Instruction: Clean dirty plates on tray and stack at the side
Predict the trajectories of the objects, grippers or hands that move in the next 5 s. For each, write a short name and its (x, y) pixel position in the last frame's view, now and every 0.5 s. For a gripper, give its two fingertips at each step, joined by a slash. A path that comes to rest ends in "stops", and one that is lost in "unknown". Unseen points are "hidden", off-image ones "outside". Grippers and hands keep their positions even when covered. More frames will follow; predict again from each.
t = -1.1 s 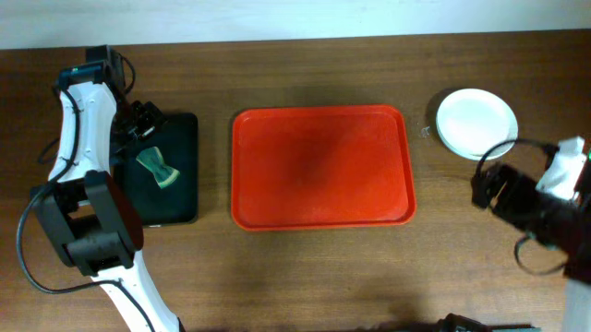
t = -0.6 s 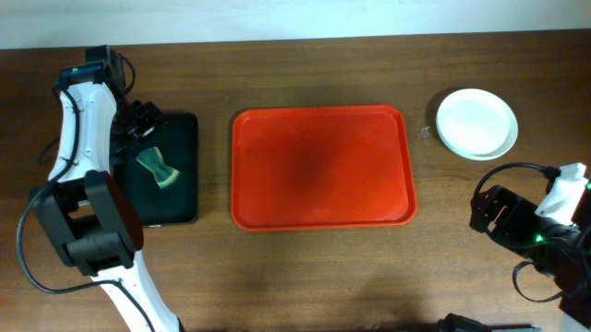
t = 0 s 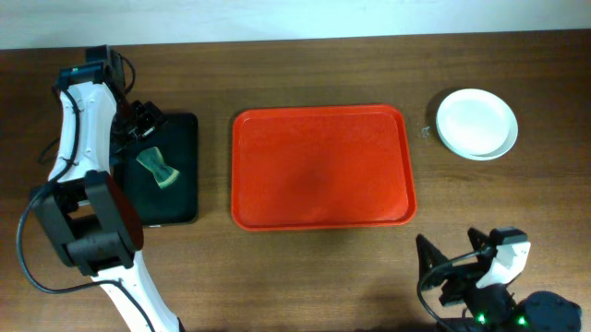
robot's left gripper: (128, 160)/(162, 133) (128, 160)/(162, 133) (128, 160)/(162, 133) (128, 160)/(162, 133) (128, 160)/(162, 133) (128, 164)/(163, 137) (134, 105)/(186, 95) (136, 193)/(190, 188) (122, 201)/(178, 193) (145, 211)/(195, 206) (155, 209)/(206, 211)
robot's right gripper: (419, 237)/(467, 229) (412, 207)/(458, 199) (413, 201)/(458, 199) (416, 201)/(463, 199) stops

